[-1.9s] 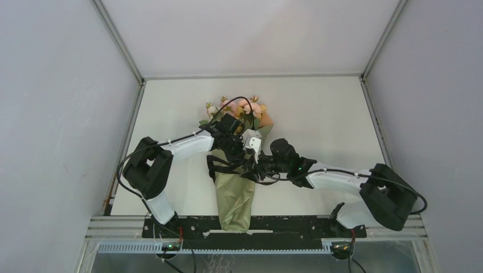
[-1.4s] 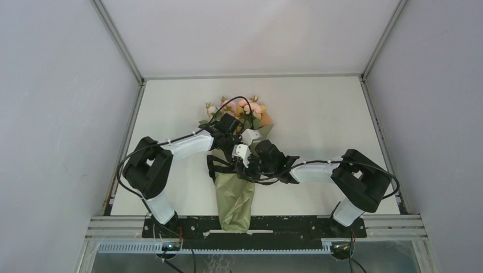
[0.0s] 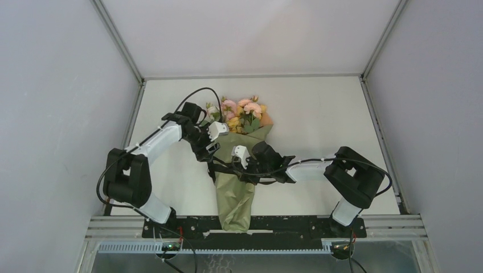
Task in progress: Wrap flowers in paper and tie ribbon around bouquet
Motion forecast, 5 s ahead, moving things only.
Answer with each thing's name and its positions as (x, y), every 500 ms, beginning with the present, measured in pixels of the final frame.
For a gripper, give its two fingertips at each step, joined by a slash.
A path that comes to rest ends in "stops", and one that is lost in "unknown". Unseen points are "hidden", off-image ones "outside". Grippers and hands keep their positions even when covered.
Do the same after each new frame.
flower bouquet in green paper: (238, 156) (238, 156) (237, 156) (237, 155) (237, 155) (241, 149) (247, 147) (250, 148) stops
black ribbon: (235, 171) (235, 170) (234, 167) (234, 161) (235, 155) (241, 150) (249, 162) (250, 165) (247, 166) (249, 165) (252, 164)
robot's left gripper: (207, 147)/(211, 160) (212, 154)/(212, 154) (208, 149)/(208, 149) (208, 149)/(208, 149) (210, 149)/(210, 149) (174, 148)/(174, 148) (144, 166)/(144, 166) (139, 164)/(139, 164) (140, 158)/(141, 159) (228, 152)/(230, 172) (233, 169)/(233, 169)
robot's right gripper: (240, 179)/(240, 179) (240, 179)/(240, 179) (247, 167)/(247, 167) (243, 162)/(243, 162) (238, 157)/(238, 157) (325, 128)/(325, 128) (346, 162)/(346, 162) (344, 165)/(344, 165) (346, 158)/(346, 158) (310, 154)/(310, 154) (296, 143)/(308, 147)

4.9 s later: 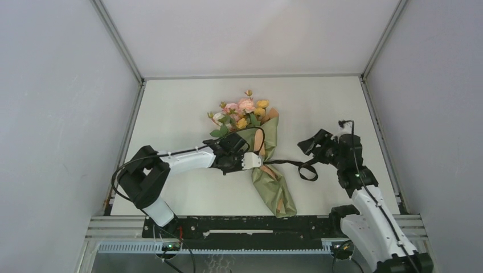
flower bouquet in green paper: (253, 148) (249, 151) (243, 155) (240, 158) stops
black ribbon: (254, 164) (243, 164) (235, 171) (229, 177) (228, 178) (228, 178) (228, 178) (228, 178) (229, 177) (233, 176) (236, 175)
robot's left gripper: (233, 168)/(233, 168) (229, 159)/(229, 159) (233, 170)/(233, 170) (241, 165)/(241, 165) (244, 168)/(244, 168) (244, 165)/(244, 165) (245, 166)/(245, 166) (244, 162)/(244, 162) (216, 159)/(221, 167) (226, 167)/(232, 178) (234, 167)/(240, 175)
robot's right gripper: (299, 144)/(311, 150) (276, 170)/(280, 171) (268, 173)/(274, 171) (240, 180)/(246, 171) (227, 177)/(233, 170) (228, 173)/(231, 170) (230, 175)/(237, 170) (230, 170)/(230, 170) stops

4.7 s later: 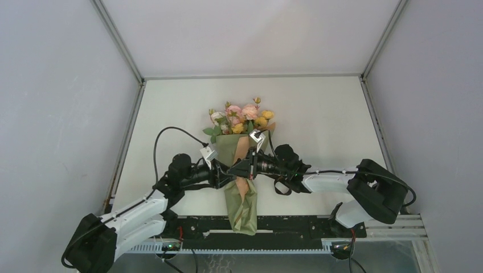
robot's left gripper: (231, 169)/(236, 176) (237, 166)/(243, 174) (244, 170)/(244, 170) (242, 167)/(242, 167) (242, 167)/(242, 167) (240, 166)/(246, 179) (243, 164)/(247, 175) (249, 164)/(250, 171) (247, 163)/(247, 163) (243, 164)/(243, 164) (243, 165)/(243, 165)
robot's right gripper: (227, 171)/(227, 171) (228, 167)/(228, 167) (230, 165)/(231, 165) (243, 165)/(252, 159) (238, 160)/(246, 157) (244, 160)/(244, 160) (245, 167)/(245, 167) (244, 168)/(244, 168) (278, 150)/(284, 150) (276, 178)/(283, 178) (271, 187)/(279, 187)

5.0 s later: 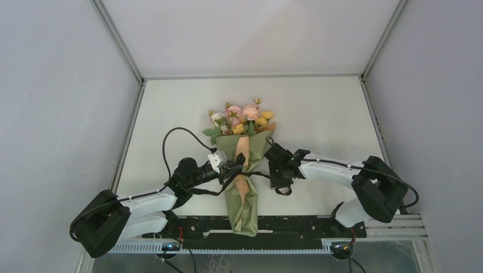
black ribbon: (241, 174) (237, 172) (221, 168) (214, 168) (215, 168) (216, 168) (217, 168) (217, 168) (218, 168) (229, 173) (242, 179)
robot's left gripper: (243, 165)/(243, 165) (244, 166)/(244, 166) (244, 171)/(244, 171) (243, 170)/(243, 170) (243, 173)/(243, 173) (236, 164)/(243, 179) (192, 144)/(206, 144) (182, 147)/(194, 148) (196, 153)/(196, 153) (223, 160)/(223, 160) (263, 202)/(263, 202)
robot's right gripper: (273, 187)/(277, 187) (254, 129)/(254, 129) (198, 139)/(202, 137) (237, 152)/(239, 137) (244, 177)/(239, 163) (242, 171)/(242, 171) (242, 173)/(242, 173) (242, 172)/(242, 172) (241, 171)/(241, 171) (235, 157)/(235, 157) (235, 153)/(235, 153)

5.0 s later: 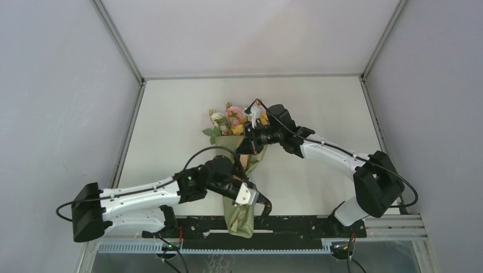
robot's left gripper: (266, 203)/(266, 203) (259, 177)/(255, 200) (226, 156)/(236, 166) (234, 161)/(239, 168) (234, 165)/(234, 165) (233, 163)/(233, 163) (232, 164)/(232, 164) (229, 169)/(229, 169) stops
robot's right gripper: (235, 153)/(235, 153) (236, 156)/(236, 156) (232, 161)/(232, 161) (229, 160)/(229, 160) (237, 161)/(241, 158) (236, 169)/(240, 166) (238, 169)/(238, 169) (246, 171)/(246, 171) (246, 172)/(251, 168) (247, 164)/(247, 163) (237, 173)/(237, 173)

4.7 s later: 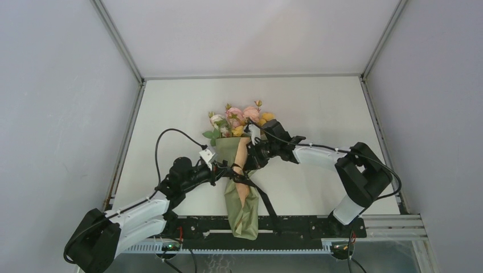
flower bouquet in green paper: (241, 163) (241, 163) (241, 163) (241, 163) (242, 160) (244, 156) (244, 157) (244, 156) (245, 154) stops
black ribbon: (243, 181) (243, 181) (243, 182) (242, 180) (239, 177) (235, 176) (235, 177) (234, 176) stops
robot's left gripper: (230, 167)/(230, 167) (230, 167)/(230, 167) (230, 167)/(230, 167) (230, 167)/(230, 167) (230, 167)/(230, 167) (230, 167)/(230, 167) (230, 167)/(230, 167) (230, 167)/(230, 167) (224, 159)/(231, 173) (236, 163)/(237, 169) (244, 159)/(245, 164)
robot's right gripper: (243, 169)/(244, 169) (233, 173)/(234, 172) (230, 181)/(232, 177) (231, 180)/(231, 180) (239, 167)/(239, 167) (254, 161)/(254, 161) (237, 159)/(237, 159) (235, 154)/(235, 154) (240, 155)/(240, 155) stops

